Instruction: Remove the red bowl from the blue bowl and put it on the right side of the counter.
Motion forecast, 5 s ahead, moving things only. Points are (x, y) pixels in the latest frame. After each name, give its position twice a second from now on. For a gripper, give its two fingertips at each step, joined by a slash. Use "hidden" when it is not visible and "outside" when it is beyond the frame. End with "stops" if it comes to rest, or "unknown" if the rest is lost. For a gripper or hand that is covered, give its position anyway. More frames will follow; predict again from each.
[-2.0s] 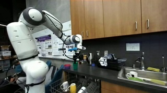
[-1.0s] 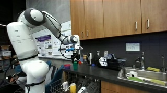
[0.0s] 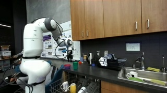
gripper: (71, 63)/(69, 62) (71, 62)/(69, 62) (70, 62)/(68, 61) (69, 64)/(67, 63) (69, 65)/(67, 64) (69, 65)/(67, 64) (68, 66)/(67, 65) (68, 67)/(67, 66) stops

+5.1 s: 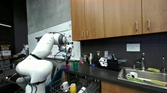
red bowl: (66, 67) (67, 66) (68, 66) (69, 64) (71, 62) (73, 60) (76, 59) (77, 60) stops
gripper: (67, 66)/(67, 66) (67, 65)/(67, 65) (68, 64)/(68, 64) (69, 63)/(69, 63) (70, 61)/(70, 61) (73, 60)/(73, 60) (75, 59)/(75, 59) (77, 60)/(77, 60) (77, 62)/(77, 62) stops

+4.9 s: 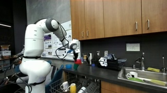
red bowl: (78, 61) (76, 60) (77, 61) (79, 63) (78, 66) (78, 68) stops
gripper: (76, 62)/(76, 61) (74, 60)/(74, 60) (75, 61)/(75, 61) (77, 63)/(77, 63) (76, 66)/(76, 65) (75, 67)/(76, 67) (75, 67)/(76, 66) (73, 63)/(75, 61) (71, 60)/(72, 58) (71, 58)/(70, 56) (73, 57)/(70, 56)

